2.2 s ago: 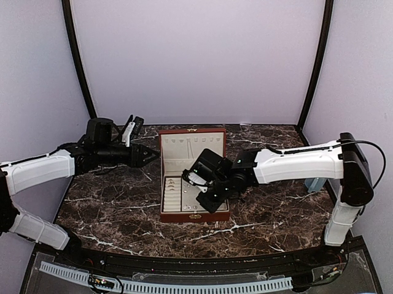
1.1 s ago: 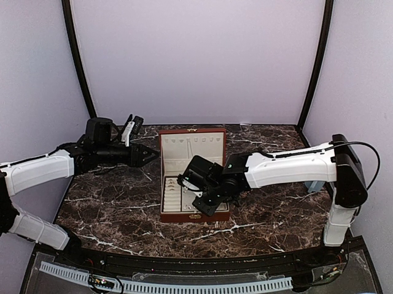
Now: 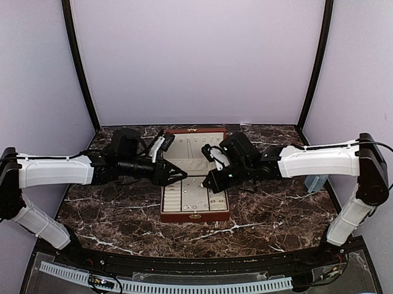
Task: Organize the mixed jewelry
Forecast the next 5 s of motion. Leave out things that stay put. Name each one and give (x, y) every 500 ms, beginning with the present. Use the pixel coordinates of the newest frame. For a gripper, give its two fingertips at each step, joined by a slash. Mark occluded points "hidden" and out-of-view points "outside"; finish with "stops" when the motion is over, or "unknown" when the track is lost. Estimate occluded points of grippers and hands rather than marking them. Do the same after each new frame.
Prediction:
small silver earring: (202, 185) (200, 185) (199, 186) (199, 187) (199, 188) (201, 187) (211, 192) (208, 194) (208, 195) (210, 195) (213, 194)
robot's left gripper: (179, 170)/(186, 175) (193, 175)/(199, 182) (194, 184)/(197, 187) (196, 184)/(198, 186) (196, 186)/(198, 187) (198, 185)/(199, 186) (184, 167)/(189, 170) (176, 162)/(180, 164) stops
robot's right gripper: (204, 184)/(204, 184) (201, 183)/(201, 183) (200, 183)/(200, 183) (200, 184)/(200, 184) (200, 185)/(200, 185) (202, 183)/(202, 183) (210, 189)/(216, 187) (206, 195)/(213, 191) (207, 194)/(211, 191) (208, 193)/(210, 192) (210, 190)/(212, 190)

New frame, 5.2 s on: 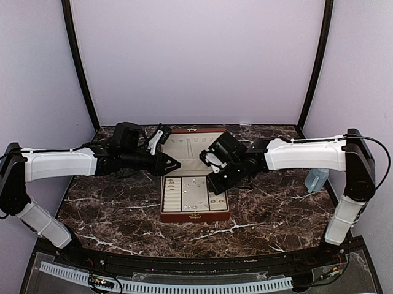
small silver earring: (214, 194) (208, 194) (202, 193) (200, 194) (198, 195) (198, 195) hidden hidden hidden (200, 195) (200, 195)
robot's left gripper: (175, 163)/(180, 165) (175, 163)/(180, 165) (175, 163)/(180, 165) (175, 163)/(180, 165) (175, 163)/(180, 165) (175, 163)/(180, 165) (175, 163)/(180, 165) (175, 163)/(180, 165) (168, 156)/(178, 161) (150, 133)/(165, 137) (138, 134)/(153, 138)
robot's right gripper: (210, 189)/(211, 188) (204, 189)/(205, 189) (202, 191)/(203, 190) (199, 193)/(200, 192) (199, 193)/(200, 192) (199, 193)/(200, 192) (198, 194)/(199, 194) (196, 195)/(201, 193) (198, 190)/(209, 184) (231, 174)/(242, 171) (248, 180)/(254, 178)

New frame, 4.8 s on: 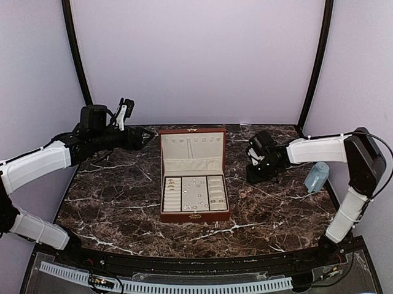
thin chain necklace: (240, 179) (240, 179) (240, 179) (244, 177) (251, 164) (246, 154) (239, 149) (234, 145) (233, 145) (231, 152) (224, 170)
robot's left gripper: (139, 132)/(154, 135) (137, 136)/(153, 139) (138, 137)/(153, 141) (141, 136)/(154, 140) (172, 141)/(185, 150) (198, 138)/(209, 146) (216, 142)/(227, 150) (224, 146)/(231, 152) (227, 150)/(231, 154) (230, 153)/(231, 154) (220, 154)/(221, 155)
robot's right gripper: (248, 180)/(256, 178) (246, 179)/(251, 177) (246, 177)/(246, 176) (252, 170)/(253, 170) (256, 148)/(256, 148) (247, 137)/(247, 137) (239, 129)/(239, 129) (235, 129)/(235, 129) (234, 129)/(234, 129) (235, 127)/(235, 127) (237, 149)/(238, 149)

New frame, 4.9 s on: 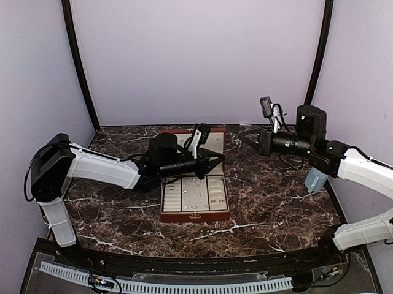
thin chain necklace: (226, 168) (218, 175) (216, 183) (214, 187) (215, 187) (222, 171) (222, 168) stops
robot's left gripper: (224, 157)/(224, 157) (216, 159)/(216, 160) (216, 170)/(216, 170) (215, 175)/(215, 176) (215, 176)/(215, 176) (198, 151)/(208, 166) (168, 129)/(176, 136) (177, 134)/(184, 148) (179, 140)/(186, 155) (181, 139)/(188, 156) (182, 136)/(189, 153)
robot's right gripper: (239, 136)/(239, 136) (232, 170)/(239, 169) (223, 166)/(227, 162) (214, 174)/(216, 172) (215, 173)/(215, 173) (226, 148)/(226, 148) (229, 140)/(229, 140) (227, 139)/(227, 139) (226, 139)/(226, 139) stops

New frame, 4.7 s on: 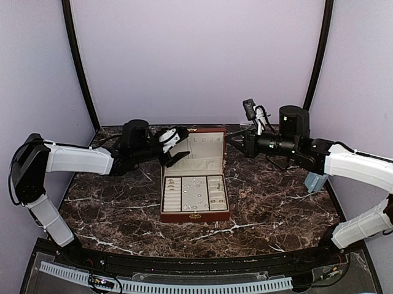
robot's left gripper: (181, 136)/(189, 153) (182, 138)/(189, 153) (183, 139)/(188, 151) (183, 141)/(188, 153) (183, 143)/(187, 154) (180, 138)/(188, 156) (167, 127)/(178, 148) (170, 156)/(177, 174) (179, 158)/(186, 176) (183, 155)/(190, 174) (181, 157)/(188, 176)

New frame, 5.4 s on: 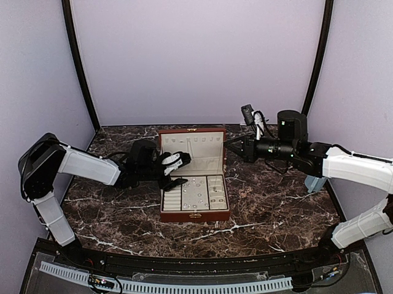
robot's left gripper: (179, 162)/(185, 180) (176, 161)/(181, 175) (174, 158)/(179, 170) (179, 153)/(185, 166) (176, 154)/(182, 166) (172, 150)/(178, 160) (173, 152)/(179, 162) (174, 156)/(179, 165) (174, 157)/(179, 165) (176, 160)/(178, 163) (176, 164)/(177, 164)

